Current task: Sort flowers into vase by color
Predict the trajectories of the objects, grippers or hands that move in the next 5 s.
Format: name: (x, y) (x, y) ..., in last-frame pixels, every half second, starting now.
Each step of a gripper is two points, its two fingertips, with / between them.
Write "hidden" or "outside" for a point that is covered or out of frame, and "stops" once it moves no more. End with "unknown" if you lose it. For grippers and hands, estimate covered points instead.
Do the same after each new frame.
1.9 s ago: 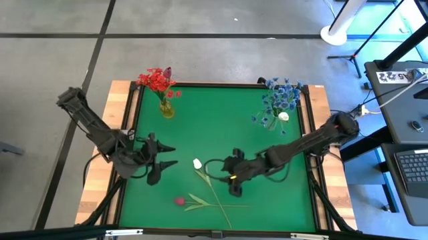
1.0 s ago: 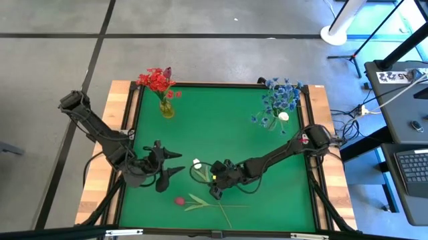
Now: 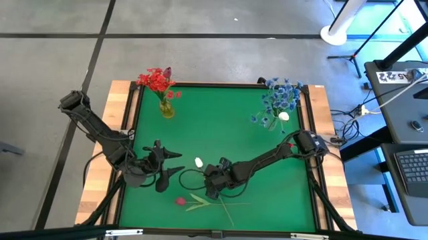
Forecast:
white tulip: (212, 183) (217, 181) (231, 149) (256, 130) (233, 135) (264, 105) (301, 80) (293, 84) (284, 93) stops
robot's right gripper: (210, 184)/(213, 177) (214, 180)/(214, 179) (227, 152)/(227, 152) (262, 122)/(263, 122) (226, 136)/(226, 135) (263, 106)/(263, 105) (300, 77)/(300, 77) (293, 82)/(293, 82) (282, 94)/(282, 94) (286, 94)/(286, 94) (291, 89)/(291, 89)

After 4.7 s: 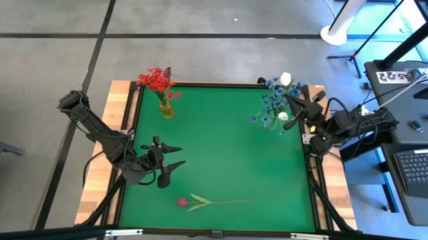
white tulip: (282, 98) (284, 94) (284, 91) (276, 91) (278, 91) (283, 83) (289, 76) (288, 81) (285, 89) (284, 94) (287, 93)
robot's left gripper: (182, 150)/(185, 161) (182, 150)/(185, 161) (182, 150)/(185, 161) (182, 150)/(185, 161) (183, 149)/(186, 161) (200, 135)/(201, 148) (213, 118)/(214, 130) (217, 116)/(217, 128) (217, 120)/(217, 131) stops
robot's right gripper: (286, 94)/(286, 94) (291, 89)/(291, 89) (286, 86)/(286, 86) (277, 88)/(277, 88) (276, 88)/(276, 88) (280, 84)/(280, 84) (289, 77)/(289, 77) (281, 73)/(281, 73) (288, 84)/(288, 84) (285, 91)/(285, 91) (289, 88)/(289, 88)

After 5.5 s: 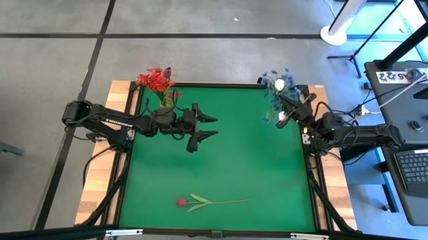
robot's left gripper: (217, 121)/(217, 132) (217, 122)/(217, 133) (217, 122)/(217, 133) (217, 124)/(217, 135) (217, 124)/(217, 135) (217, 124)/(217, 135) (217, 124)/(217, 135) (217, 124)/(217, 135) (212, 123)/(212, 135) (195, 121)/(196, 132) (188, 131)/(188, 142)
robot's right gripper: (280, 95)/(280, 95) (280, 94)/(280, 94) (284, 91)/(290, 88) (288, 89)/(297, 84) (289, 88)/(299, 82) (294, 84)/(306, 78) (294, 82)/(306, 78) (298, 80)/(305, 78) (288, 84)/(296, 76) (247, 125)/(249, 112) (228, 173)/(226, 160)

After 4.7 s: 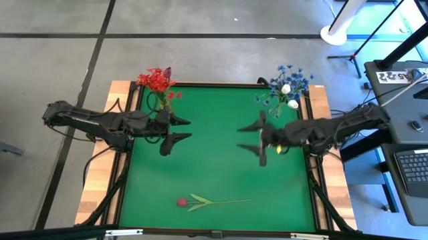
red tulip: (206, 202) (206, 202) (206, 202) (206, 202) (206, 202) (205, 195) (203, 175) (199, 156) (193, 139) (187, 127) (182, 131)
robot's left gripper: (190, 123)/(191, 134) (187, 131)/(187, 141) (184, 126)/(186, 136) (183, 126)/(186, 136) (183, 126)/(186, 136) (183, 127)/(186, 136) (180, 128)/(181, 138) (173, 127)/(173, 137) (163, 125)/(161, 136) (187, 135)/(187, 147) (193, 131)/(191, 142)
robot's right gripper: (238, 143)/(239, 129) (225, 189)/(222, 177) (227, 210)/(223, 199) (231, 208)/(229, 197) (235, 198)/(234, 192) (234, 191)/(234, 191) (229, 178)/(229, 178) (226, 167)/(226, 167) (231, 148)/(231, 148) (218, 144)/(218, 144) (215, 145)/(215, 145)

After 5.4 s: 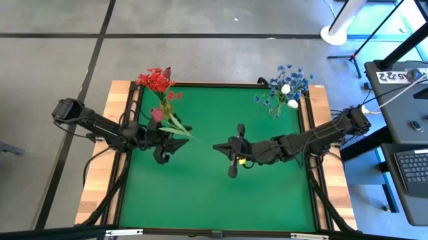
red tulip: (181, 131) (180, 131) (180, 131) (180, 131) (177, 129) (165, 119) (150, 104) (146, 97) (145, 92) (151, 90) (156, 92)
robot's left gripper: (191, 129)/(188, 140) (196, 128)/(195, 140) (196, 128)/(195, 139) (193, 131)/(193, 135) (193, 132)/(193, 132) (174, 117)/(174, 117) (154, 108)/(154, 108) (148, 97)/(148, 97) (150, 93)/(150, 93) (151, 91)/(151, 91) (154, 90)/(155, 91)
robot's right gripper: (214, 146)/(214, 146) (211, 147)/(211, 147) (211, 147)/(211, 147) (212, 147)/(212, 147) (212, 151)/(213, 147) (221, 144)/(225, 132) (223, 144)/(226, 133) stops

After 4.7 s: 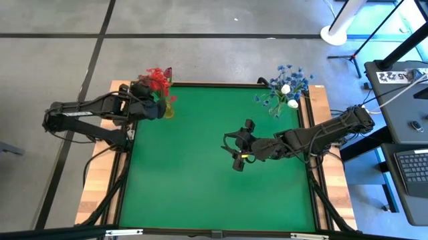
red tulip: (153, 90) (157, 93) stops
robot's left gripper: (151, 90)/(152, 90) (157, 92)/(158, 92) (161, 100)/(162, 100) (164, 103)/(165, 103) (162, 102)/(169, 108) (160, 106)/(167, 114) (154, 110)/(160, 119) (173, 144)/(171, 153) (178, 148)/(178, 148) (173, 132)/(173, 132) (183, 128)/(183, 128)
robot's right gripper: (221, 146)/(225, 135) (221, 146)/(225, 135) (221, 149)/(225, 138) (221, 149)/(224, 138) (221, 149)/(224, 138) (221, 149)/(224, 138) (223, 149)/(226, 138) (230, 150)/(231, 137) (251, 136)/(250, 128) (271, 125)/(271, 125) (272, 126)/(272, 126)

